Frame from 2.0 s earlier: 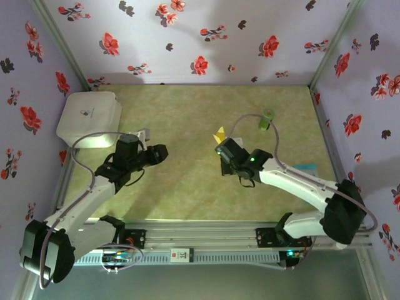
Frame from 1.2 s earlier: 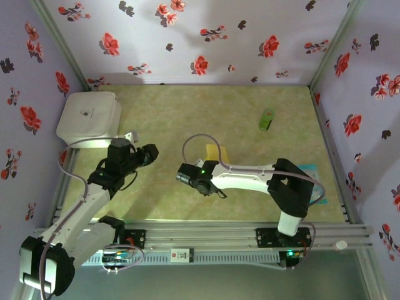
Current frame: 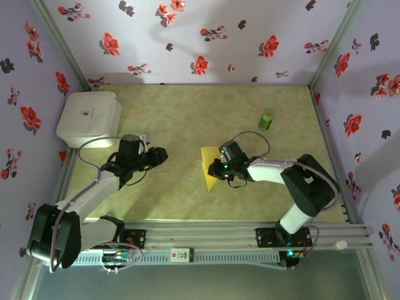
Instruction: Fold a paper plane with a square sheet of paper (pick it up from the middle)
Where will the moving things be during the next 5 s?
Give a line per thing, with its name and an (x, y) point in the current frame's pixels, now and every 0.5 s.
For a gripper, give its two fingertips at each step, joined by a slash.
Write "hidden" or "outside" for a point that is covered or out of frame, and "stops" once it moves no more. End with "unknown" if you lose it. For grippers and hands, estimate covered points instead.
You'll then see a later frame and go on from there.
yellow folded paper: (211, 164) (210, 166) (208, 168) (206, 169) (205, 170) (204, 171) stops
robot's left gripper: (164, 156)/(167, 154) (170, 159)/(172, 157) (191, 158)/(192, 158) (201, 160)/(202, 159) (201, 164)/(201, 164) (200, 166)/(200, 166) (200, 167)/(200, 167) (200, 168)/(200, 168) (200, 168)/(200, 168) (200, 168)/(200, 168) (197, 165)/(198, 164)
robot's right gripper: (210, 172)/(211, 172) (206, 174)/(207, 175) (203, 177)/(204, 178) (202, 178)/(203, 179) (201, 179)/(202, 179) (214, 168)/(218, 171) (215, 171)/(220, 175) (213, 172)/(218, 176) (212, 166)/(216, 170) (211, 165)/(215, 169) (212, 167)/(213, 167)

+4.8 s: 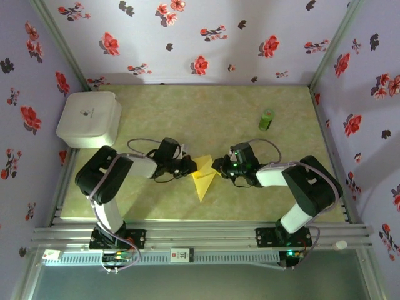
yellow folded paper: (202, 175) (203, 172) (210, 170) (211, 170) (211, 172) (210, 172) (210, 172) (210, 172) (210, 170) (210, 167) (209, 167)
robot's left gripper: (198, 169)/(198, 169) (196, 164)/(197, 163) (197, 163)/(198, 162) (206, 166)/(207, 166) (205, 171)/(205, 171) (205, 172)/(205, 172) (205, 172)/(205, 172) (205, 172)/(205, 172) (205, 171)/(205, 170) (205, 167)/(207, 166) (202, 172)/(203, 172)
robot's right gripper: (212, 166)/(214, 168) (213, 166)/(213, 166) (221, 167)/(221, 167) (223, 169)/(223, 170) (219, 168)/(221, 171) (218, 167)/(221, 171) (217, 167)/(220, 170) (216, 169)/(220, 172) (219, 170)/(219, 170) (219, 168)/(219, 168) (218, 167)/(218, 167)

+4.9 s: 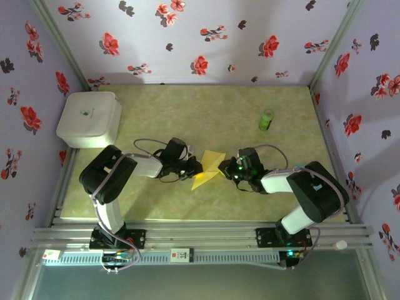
robot's left gripper: (203, 171)/(204, 171) (202, 172)/(202, 172) (202, 171)/(202, 171) (201, 171)/(202, 171) (200, 167)/(204, 165) (198, 175)/(205, 177) (200, 173)/(208, 178) (200, 174)/(207, 179) (200, 175)/(204, 178) stops
robot's right gripper: (218, 167)/(219, 167) (217, 166)/(218, 169) (215, 166)/(218, 169) (214, 165)/(216, 166) (216, 163)/(216, 163) (214, 160)/(214, 160) stops

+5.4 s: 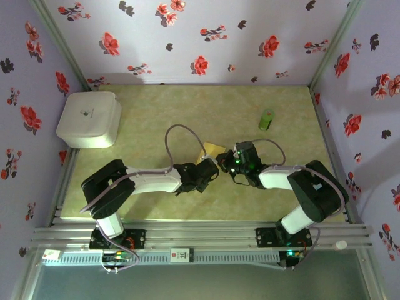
robot's left gripper: (200, 174)/(202, 176) (200, 176)/(201, 177) (199, 176)/(201, 178) (200, 176)/(200, 177) (200, 178)/(200, 178) (203, 181)/(203, 181) (206, 179)/(207, 179) (210, 178)/(210, 178) stops
robot's right gripper: (214, 160)/(215, 160) (215, 161)/(215, 161) (216, 161)/(216, 162) (216, 162)/(216, 162) (217, 161)/(220, 165) (228, 160)/(232, 165) (227, 161)/(231, 166) (223, 162)/(227, 166) (221, 160)/(225, 164) (222, 159)/(225, 162) (219, 163)/(220, 164)

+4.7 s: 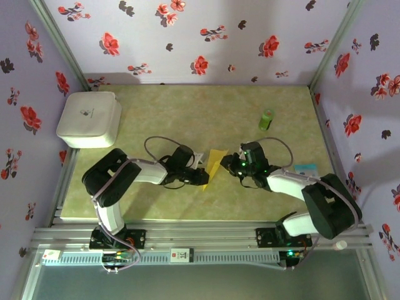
robot's right gripper: (221, 162)/(222, 164) (218, 163)/(218, 164) (213, 162)/(214, 163) (213, 162)/(214, 163) (212, 163)/(212, 163) (211, 161)/(211, 162) stops

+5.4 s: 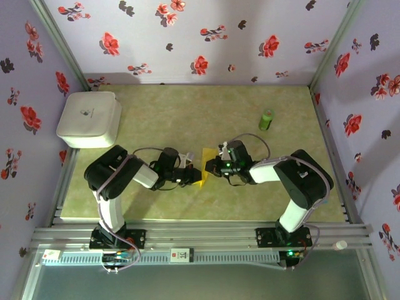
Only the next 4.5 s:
robot's left gripper: (205, 178)/(205, 178) (205, 178)/(205, 178) (204, 178)/(204, 178) (204, 177)/(204, 177) (204, 177)/(204, 177) (203, 179)/(204, 179) (202, 182)/(203, 181) (201, 185)/(201, 185) (200, 186)/(200, 186) (198, 187)/(199, 187)

